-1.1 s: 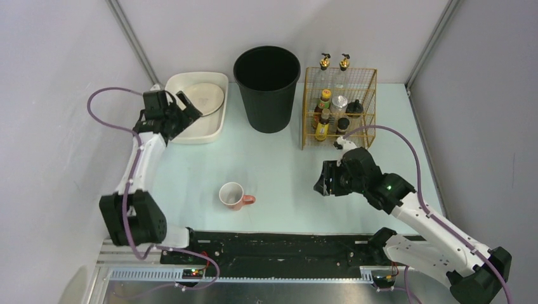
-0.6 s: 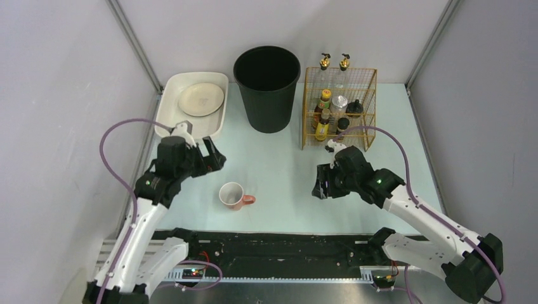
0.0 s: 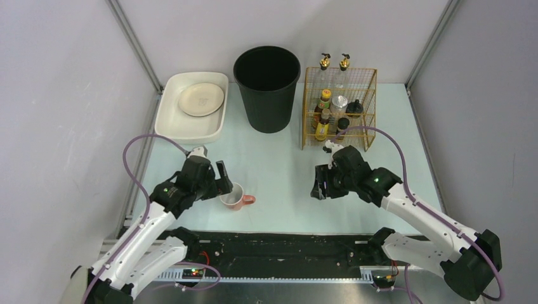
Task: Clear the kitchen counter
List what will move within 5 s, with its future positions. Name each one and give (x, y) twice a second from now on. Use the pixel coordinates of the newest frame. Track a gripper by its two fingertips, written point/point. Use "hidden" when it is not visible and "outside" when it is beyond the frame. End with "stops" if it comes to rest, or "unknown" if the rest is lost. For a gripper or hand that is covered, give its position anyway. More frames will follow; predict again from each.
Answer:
pink mug: (235, 197) (235, 197) (235, 196) (236, 179) (215, 128) (197, 113) (195, 116) (198, 123) stops
robot's left gripper: (207, 191)/(231, 185) (210, 195)/(231, 189) (220, 194)/(224, 193) (222, 180)/(222, 180) (202, 130)/(202, 130) (181, 113)/(181, 113) (182, 116)/(182, 116) (186, 124)/(186, 124) (183, 133)/(192, 129) (172, 126)/(185, 121) (168, 132)/(191, 122)
robot's right gripper: (312, 194)/(324, 192) (310, 197)/(322, 194) (310, 197)/(323, 194) (310, 196)/(323, 193) (311, 195)/(324, 192) (308, 196)/(321, 192) (306, 197)/(318, 194) (301, 197)/(314, 194) (300, 196)/(312, 194) (303, 195)/(315, 193) (305, 196)/(319, 193)

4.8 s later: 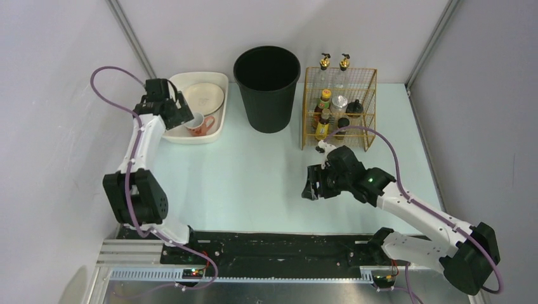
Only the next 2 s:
robot's left gripper: (165, 129)/(187, 119) (184, 131)/(209, 125) (209, 151)/(231, 152) (221, 166)/(239, 170) (222, 169)/(240, 173)
robot's right gripper: (303, 195)/(316, 192) (305, 190)/(326, 186) (315, 180)/(336, 177) (324, 170)/(349, 168) (332, 163)/(359, 162)

